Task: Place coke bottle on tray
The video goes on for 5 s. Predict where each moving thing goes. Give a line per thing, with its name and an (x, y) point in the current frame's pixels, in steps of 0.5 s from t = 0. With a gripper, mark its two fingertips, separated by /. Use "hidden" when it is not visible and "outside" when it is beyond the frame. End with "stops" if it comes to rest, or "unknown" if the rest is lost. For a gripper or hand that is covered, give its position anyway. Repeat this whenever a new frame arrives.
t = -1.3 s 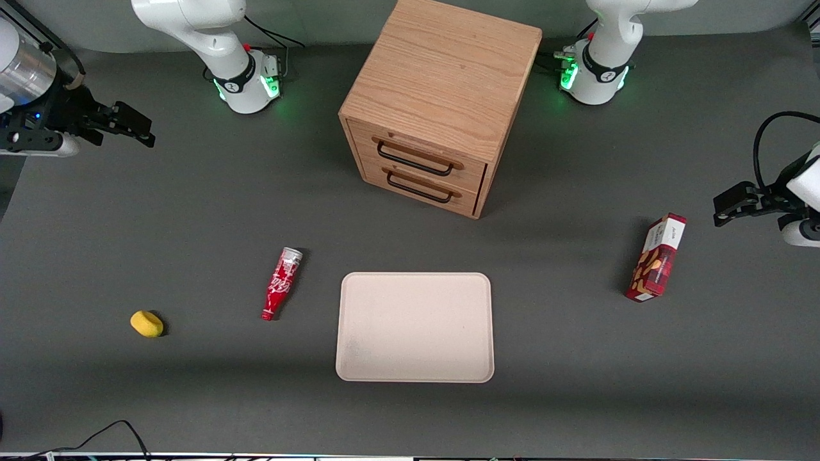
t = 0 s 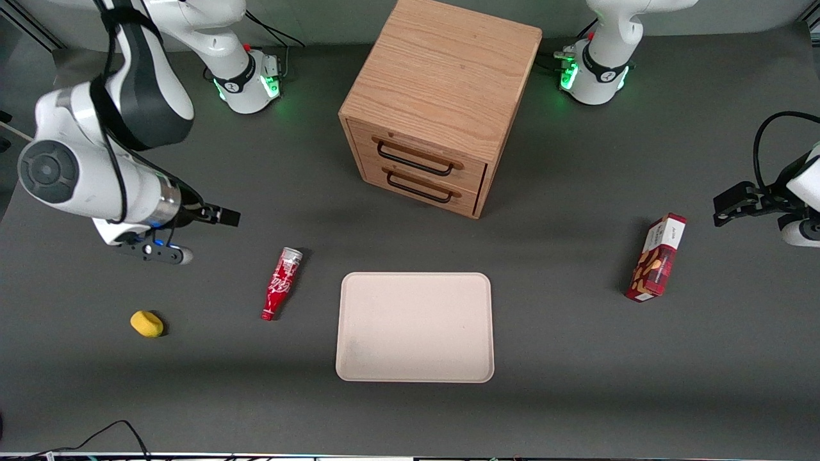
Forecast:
red coke bottle: (282, 282) (282, 282) (282, 282) (282, 282) (282, 282) (282, 282) (279, 285) (263, 274) (231, 245) (223, 239) (285, 271)
gripper: (196, 212)/(236, 220) (237, 231)/(271, 244) (253, 241)/(284, 254) (264, 264)/(294, 278) (271, 270)/(300, 283) (275, 272)/(299, 282) (279, 274)/(295, 282) (261, 271)/(279, 279) (226, 231)/(248, 239) (203, 218)/(229, 223) (282, 257)/(306, 260)

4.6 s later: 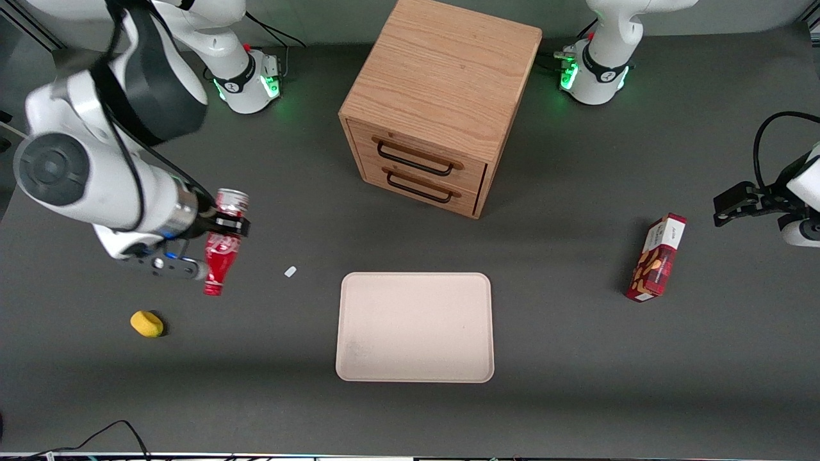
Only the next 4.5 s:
red coke bottle: (224, 239) (310, 284) (331, 304) (350, 323) (356, 324) stops
gripper: (219, 227)/(244, 231) (302, 272)/(326, 275) (337, 301)/(358, 303) (345, 315)/(365, 317) (350, 316)/(370, 316) (344, 317)/(374, 317) (339, 317)/(375, 318) (302, 269)/(341, 270) (212, 191)/(254, 189) (118, 144)/(162, 140)

